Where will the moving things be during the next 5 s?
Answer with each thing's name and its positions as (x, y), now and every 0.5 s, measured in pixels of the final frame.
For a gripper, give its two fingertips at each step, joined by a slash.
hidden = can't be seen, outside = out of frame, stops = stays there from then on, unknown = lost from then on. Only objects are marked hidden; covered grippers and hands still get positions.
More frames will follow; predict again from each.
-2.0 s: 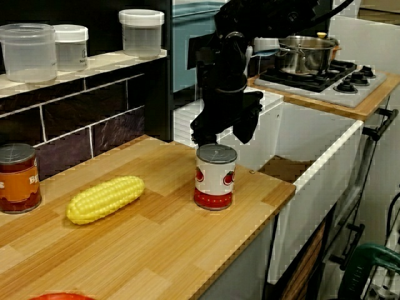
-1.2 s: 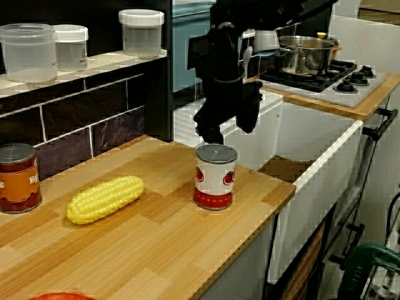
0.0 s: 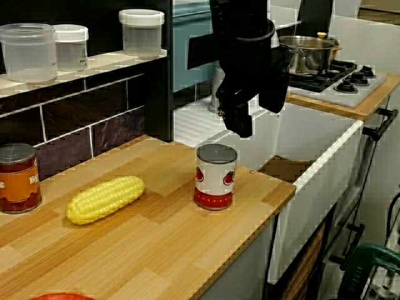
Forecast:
red and white tomato can: (215, 177) (215, 177) (215, 177) (215, 177) (215, 177) (213, 177) (210, 176) (199, 173) (181, 167) (164, 161) (148, 158)
black robot gripper: (244, 136)/(274, 112) (247, 161)/(277, 141) (249, 186)/(281, 169) (251, 198)/(272, 187) (254, 211)/(264, 204) (252, 211)/(258, 207) (247, 202)/(253, 199) (234, 195)/(240, 192) (215, 189)/(222, 186) (197, 183)/(203, 181) (180, 180)/(187, 178)

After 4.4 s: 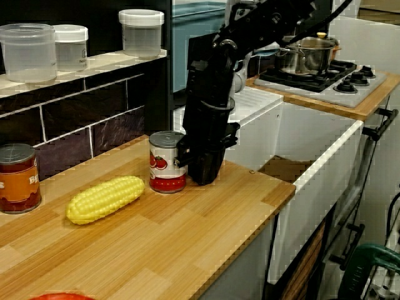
red and white tomato can: (168, 162) (151, 159) (135, 156) (128, 154) stops
black robot gripper: (201, 184)/(207, 181) (184, 181)/(190, 178) (167, 178)/(173, 176) (165, 178)/(171, 176) (174, 180)/(180, 178) (179, 183)/(185, 178) (166, 186)/(177, 168) (153, 188)/(168, 158) (151, 184)/(161, 150) (149, 180)/(154, 145) (136, 181)/(145, 147)

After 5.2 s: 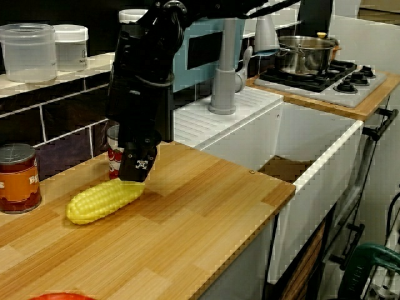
yellow toy corn cob: (105, 199) (105, 199) (105, 199) (104, 199) (103, 198) (104, 198) (102, 198) (101, 202) (97, 213) (84, 218) (89, 220)
black robot gripper: (131, 181)/(141, 148) (130, 188)/(138, 155) (127, 195)/(134, 162) (121, 202)/(128, 170) (116, 209)/(121, 177) (114, 214)/(116, 190) (110, 214)/(114, 194) (106, 218)/(113, 200) (96, 233)/(110, 212) (80, 243)/(102, 219) (82, 245)/(107, 221)

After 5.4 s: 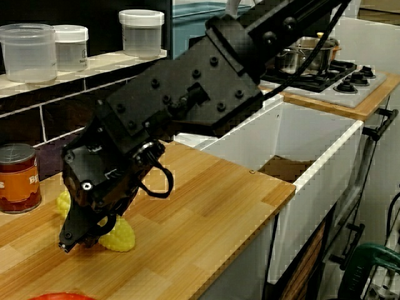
yellow toy corn cob: (96, 221) (116, 214) (134, 206) (147, 195) (160, 184) (174, 172) (188, 160) (205, 153) (222, 146) (235, 140) (246, 134)
black robot gripper: (87, 245)/(114, 222) (103, 236)/(132, 215) (118, 225)/(149, 206) (132, 212)/(162, 195) (146, 199)/(176, 183) (159, 186)/(190, 171) (173, 172)/(203, 158) (190, 166)/(221, 151) (208, 159)/(238, 144) (222, 152)/(251, 137) (233, 146)/(262, 131)

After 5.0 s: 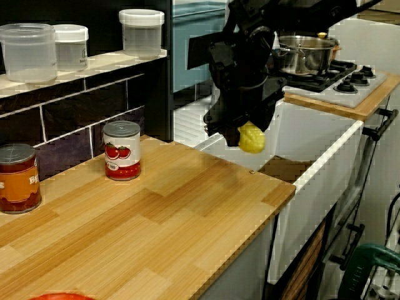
yellow toy corn cob: (246, 134) (255, 128) (264, 123) (272, 118) (283, 112) (296, 106) (303, 103) (309, 102) (315, 100) (320, 97) (325, 94)
black robot gripper: (233, 146)/(262, 131) (242, 140)/(270, 126) (250, 134)/(278, 121) (259, 128)/(286, 116) (269, 121)/(296, 111) (282, 115)/(309, 105) (289, 112)/(317, 103) (295, 109)/(323, 102) (300, 106)/(329, 101) (306, 103)/(334, 98) (311, 101)/(340, 95)

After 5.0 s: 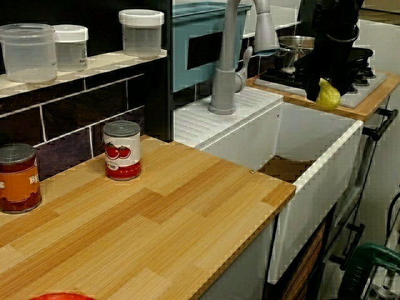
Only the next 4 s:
yellow toy corn cob: (325, 94) (327, 94) (329, 93) (330, 93) (329, 89) (326, 85) (324, 80) (322, 75) (321, 69)
black robot gripper: (311, 101)/(340, 95) (313, 100)/(341, 95) (315, 99)/(342, 95) (317, 99)/(344, 94) (316, 95)/(342, 90) (314, 91)/(340, 85) (312, 86)/(338, 80) (311, 81)/(336, 75) (310, 76)/(335, 70)

